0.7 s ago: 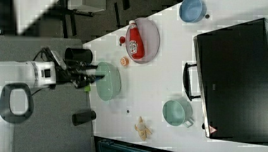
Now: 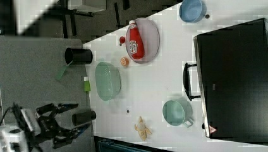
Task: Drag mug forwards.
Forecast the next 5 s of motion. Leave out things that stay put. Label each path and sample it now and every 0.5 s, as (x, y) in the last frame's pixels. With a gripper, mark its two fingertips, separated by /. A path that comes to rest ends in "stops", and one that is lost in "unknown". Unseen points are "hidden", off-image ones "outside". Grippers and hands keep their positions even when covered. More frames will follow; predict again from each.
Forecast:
green mug: (178, 113) (178, 113) (178, 113) (178, 113) (177, 112) (175, 108) (174, 102) (173, 90) (173, 73) (173, 58) (172, 47)
black robot gripper: (78, 105)/(90, 125) (115, 98)/(122, 118) (151, 92)/(155, 112) (171, 92)/(173, 110) (179, 95)/(179, 111) (176, 92)/(176, 100) (174, 86)/(174, 90) (177, 75)/(175, 80) (175, 57)/(175, 62) (173, 42)/(174, 47) (172, 32)/(173, 36)

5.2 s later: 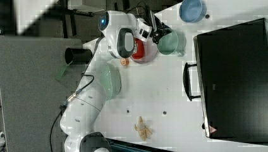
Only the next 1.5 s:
black robot gripper: (171, 28)/(172, 32) (161, 29)/(163, 38) (151, 31)/(153, 45) (141, 32)/(144, 51)

